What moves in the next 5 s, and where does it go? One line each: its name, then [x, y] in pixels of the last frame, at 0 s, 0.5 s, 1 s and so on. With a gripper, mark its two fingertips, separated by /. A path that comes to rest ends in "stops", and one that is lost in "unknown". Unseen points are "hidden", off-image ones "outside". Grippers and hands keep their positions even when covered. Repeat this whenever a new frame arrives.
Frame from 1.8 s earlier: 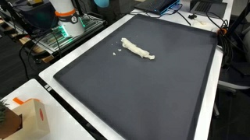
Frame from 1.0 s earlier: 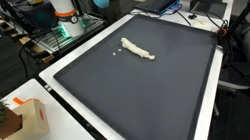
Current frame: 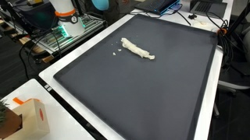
blue plastic scoop: [100, 3] [100, 3] [100, 3] [102, 3] [110, 10] [123, 19] [133, 17] [139, 16] [141, 24] [142, 32] [140, 35]
gripper: outside outside outside outside outside [119, 20]/[122, 8] [128, 20]/[128, 8] [133, 22]/[133, 11] [134, 28]/[135, 17] [136, 35]/[138, 24] [134, 38]/[137, 27]

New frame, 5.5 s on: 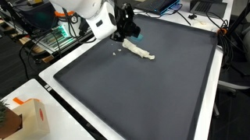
blue plastic scoop: [136, 36] [128, 35] [121, 35] [115, 35] [114, 34] [113, 40] [110, 46] [107, 48] [107, 47] [105, 45] [107, 44]
gripper: [129, 36]/[133, 26] [122, 35]/[128, 26] [117, 33]/[123, 26] [111, 31]/[118, 24] [110, 27]/[119, 24] [112, 31]/[122, 29] [109, 37]/[120, 38] [107, 38]/[118, 41] [108, 38]/[118, 40] [107, 34]/[116, 39] [111, 35]/[118, 40]

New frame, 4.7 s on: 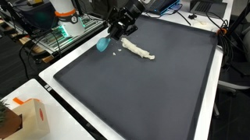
blue plastic scoop: [104, 43] [109, 45] [114, 46] [120, 47] [126, 48] [133, 48] [138, 46] [141, 39] [140, 30] [139, 22] [139, 16]
gripper: [108, 33]/[116, 39] [114, 36]/[121, 41] [119, 36]/[125, 41] [125, 35]/[130, 40] [131, 34]/[136, 39] [138, 35]/[143, 39] [143, 34]/[149, 37] [144, 26]/[151, 28] [141, 16]/[148, 17] [140, 9]/[146, 9] [139, 2]/[145, 1]

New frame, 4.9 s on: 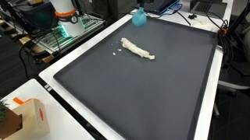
blue plastic scoop: [139, 17] [138, 12] [137, 12] [140, 15] [142, 18] [143, 26] [144, 35] [142, 45] [145, 49] [145, 50] [143, 51]
gripper: [139, 4]/[145, 3] outside outside [139, 5]/outside [139, 15]/[142, 5] [142, 26]/[144, 15] [140, 40]/[143, 30] [136, 48]/[139, 39] [138, 52]/[142, 43] [138, 53]/[141, 45] [135, 55]/[138, 47]

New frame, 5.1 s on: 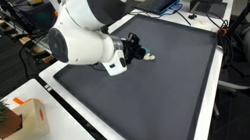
blue plastic scoop: [143, 51] [144, 51] [144, 51] [143, 52] [143, 52] [143, 51] [145, 45] [144, 32] [137, 23] [131, 20] [129, 19]
gripper: [135, 55]/[139, 47] [137, 54]/[141, 46] [136, 56]/[139, 48] [134, 57]/[138, 48] [136, 56]/[139, 48] [136, 55]/[139, 47] [138, 48]/[141, 39] [137, 34]/[140, 23] [132, 20]/[138, 10] [126, 14]/[134, 6] [125, 12]/[133, 6]

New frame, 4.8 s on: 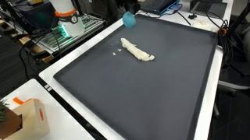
blue plastic scoop: [129, 19] [129, 20] [129, 21] [128, 23] [123, 32] [118, 39] [115, 42] [117, 44] [120, 46] [125, 48] [130, 50]
gripper: [125, 12]/[133, 6] [127, 11]/[134, 6] [128, 11]/[135, 8] [128, 11]/[135, 7] [125, 18]/[133, 18] [121, 27]/[129, 30] [119, 31]/[126, 35] [122, 33]/[129, 37] [126, 34]/[132, 39] [130, 36]/[136, 40] [135, 37]/[140, 41]

